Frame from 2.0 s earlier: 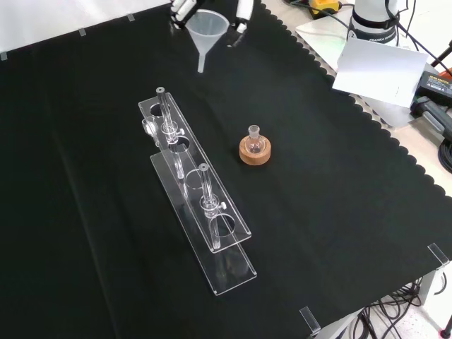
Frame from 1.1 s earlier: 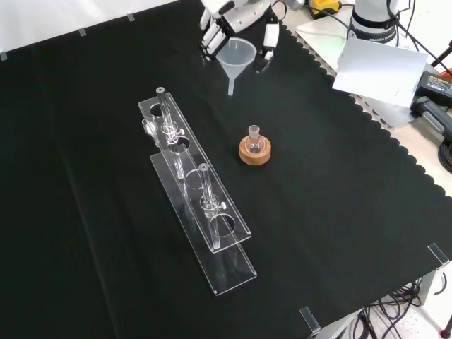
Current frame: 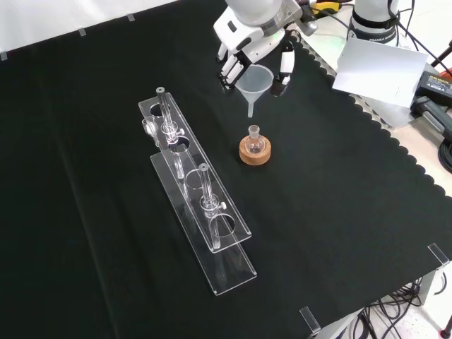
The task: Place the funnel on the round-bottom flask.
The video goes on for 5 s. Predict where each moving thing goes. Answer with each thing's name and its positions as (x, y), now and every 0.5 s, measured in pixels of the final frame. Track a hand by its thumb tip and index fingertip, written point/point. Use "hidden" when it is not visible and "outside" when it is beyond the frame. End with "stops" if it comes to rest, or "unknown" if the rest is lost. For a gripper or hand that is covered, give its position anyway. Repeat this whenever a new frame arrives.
translucent plastic funnel: (254, 86) (258, 89) (260, 97) (258, 103) (257, 105) (256, 105) (256, 107) (255, 109) (254, 111) (255, 113) (255, 114)
white five-fingered robot hand: (275, 93)/(227, 89) (279, 96)/(232, 93) (282, 104)/(234, 101) (279, 109)/(233, 108) (277, 110)/(231, 110) (276, 111)/(230, 110) (275, 113)/(230, 112) (275, 115)/(230, 115) (274, 116)/(229, 116) (275, 119)/(230, 118) (275, 121)/(231, 121)

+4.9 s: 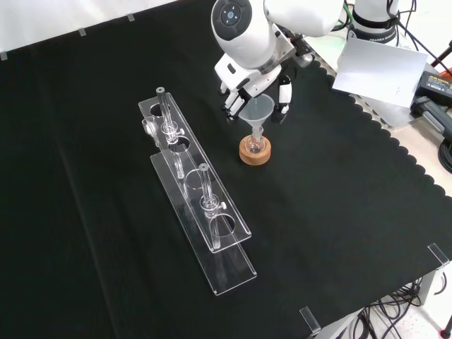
white five-fingered robot hand: (275, 121)/(232, 121) (274, 121)/(230, 120) (274, 121)/(229, 120) (273, 120)/(228, 118) (274, 118)/(229, 117) (275, 119)/(230, 119) (277, 120)/(231, 121) (277, 119)/(230, 122) (278, 119)/(229, 123) (282, 119)/(229, 123) (288, 118)/(228, 121)

